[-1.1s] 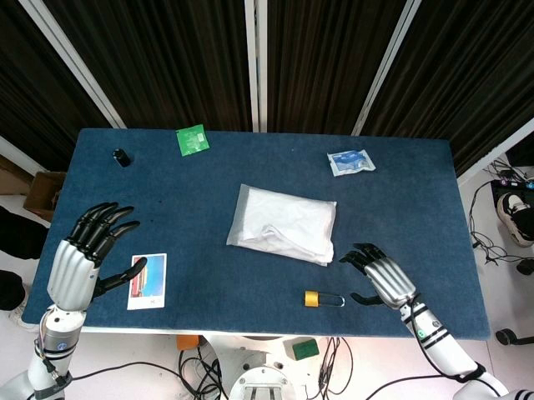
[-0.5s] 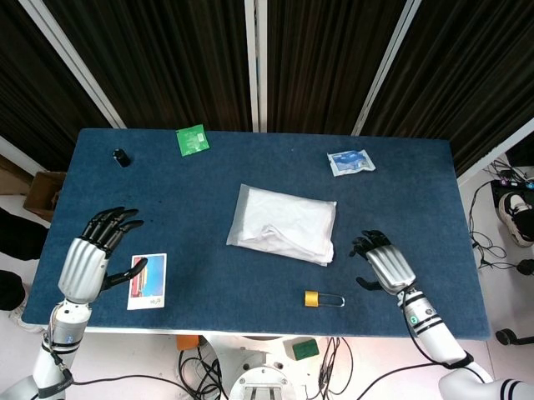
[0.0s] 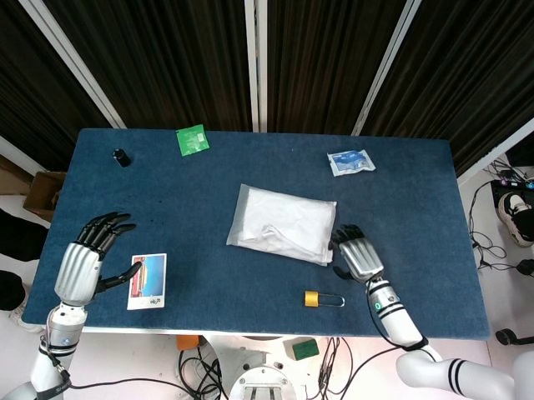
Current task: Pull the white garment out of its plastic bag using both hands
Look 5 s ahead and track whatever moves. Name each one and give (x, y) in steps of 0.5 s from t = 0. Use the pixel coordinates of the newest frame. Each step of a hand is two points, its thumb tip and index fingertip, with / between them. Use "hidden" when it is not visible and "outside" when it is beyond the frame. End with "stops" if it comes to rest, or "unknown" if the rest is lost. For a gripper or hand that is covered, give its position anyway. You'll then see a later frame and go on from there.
translucent plastic bag: (283, 224) (283, 224) (283, 224) (286, 225) (286, 226) (284, 225) (284, 225) (285, 224) (284, 224) (280, 224) (267, 222)
left robot hand: (140, 262)/(136, 225) (140, 262)/(135, 224) (142, 260)/(138, 223) (148, 257)/(148, 223) (171, 251)/(177, 221) (207, 252)/(216, 227) (227, 244)/(235, 225) (236, 239)/(240, 226) (234, 235)/(237, 228) (229, 233)/(230, 226) (213, 230)/(215, 223)
right robot hand: (334, 267)/(330, 248) (330, 260)/(326, 245) (330, 256)/(327, 247) (333, 256)/(331, 248) (331, 258)/(330, 251) (328, 258)/(326, 250) (327, 258)/(324, 249) (326, 258)/(324, 249) (325, 258)/(322, 250) (325, 256)/(323, 249) (332, 252)/(330, 244)

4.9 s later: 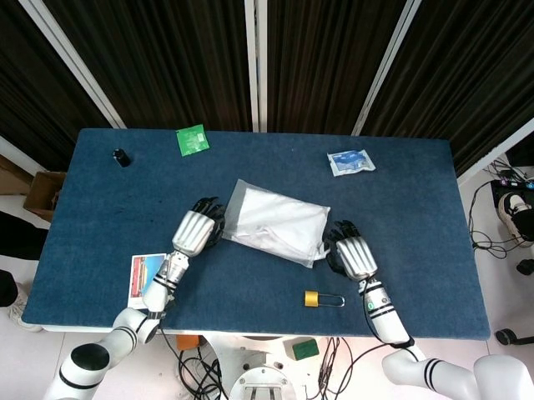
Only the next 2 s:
white garment: (281, 224) (292, 234) (323, 236) (344, 234) (347, 237)
translucent plastic bag: (276, 223) (242, 219) (209, 218) (198, 218) (199, 219)
left robot hand: (223, 231)/(224, 223) (188, 228)/(189, 221) (153, 226)/(154, 219) (144, 232)/(143, 214) (153, 243)/(149, 203)
right robot hand: (328, 254)/(325, 246) (344, 246)/(341, 237) (375, 230)/(373, 221) (398, 232)/(398, 208) (406, 253)/(406, 199)

